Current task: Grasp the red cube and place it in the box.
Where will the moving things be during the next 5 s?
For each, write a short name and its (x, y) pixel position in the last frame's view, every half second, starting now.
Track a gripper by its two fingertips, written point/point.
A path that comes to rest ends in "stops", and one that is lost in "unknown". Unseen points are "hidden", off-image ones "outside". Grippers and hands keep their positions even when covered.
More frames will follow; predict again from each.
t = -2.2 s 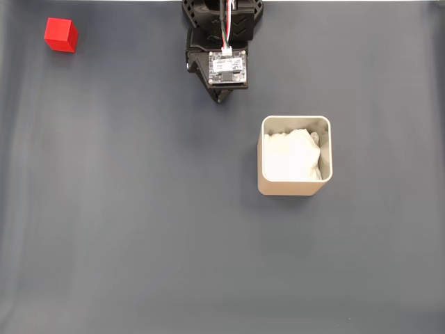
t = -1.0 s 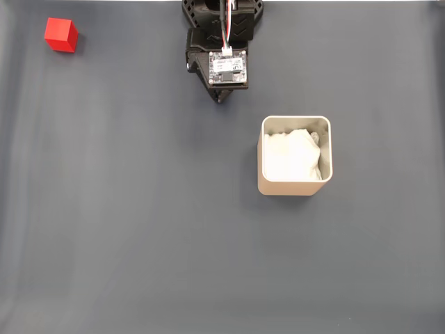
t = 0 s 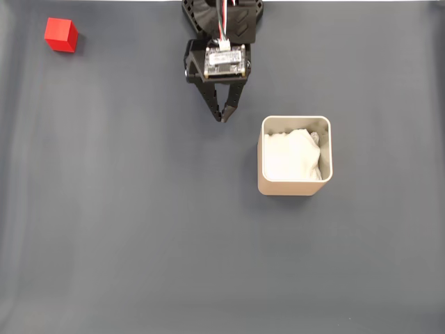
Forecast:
black robot gripper: (219, 121)/(224, 122) (177, 118)/(182, 121) (129, 110)/(134, 114) (64, 78)/(67, 82) (49, 41)/(50, 45) (51, 20)/(51, 23) (56, 18)/(55, 34) (61, 20)/(60, 52) (61, 22)/(58, 58) (61, 26)/(52, 71) (61, 28)/(49, 77)

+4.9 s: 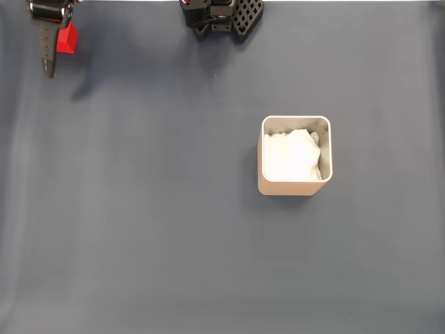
red cube: (60, 36) (61, 37) (61, 36) (67, 41) (74, 64) (109, 104) (179, 129) (246, 132) (278, 131) (300, 137) (307, 138)
black robot gripper: (61, 28)/(49, 77) (62, 29)/(50, 76) (62, 29)/(59, 56) (67, 34)/(70, 58) (73, 60)/(85, 81) (102, 104)/(128, 120) (163, 132)/(199, 137) (228, 139)/(264, 131) (261, 142)/(295, 126) (282, 149)/(316, 129) (289, 150)/(322, 129)

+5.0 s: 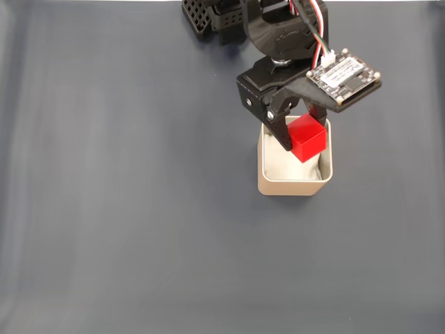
red cube: (307, 138) (300, 170) (287, 166) (282, 164) stops
black robot gripper: (289, 150)/(322, 129) (281, 160)/(334, 137) (281, 161)/(344, 129) (268, 164)/(312, 140) (248, 168)/(252, 166) (209, 147)/(214, 148) (199, 133)/(204, 134) (209, 122)/(212, 124) (216, 114)/(220, 115) (219, 104)/(223, 105) (219, 102)/(223, 103)

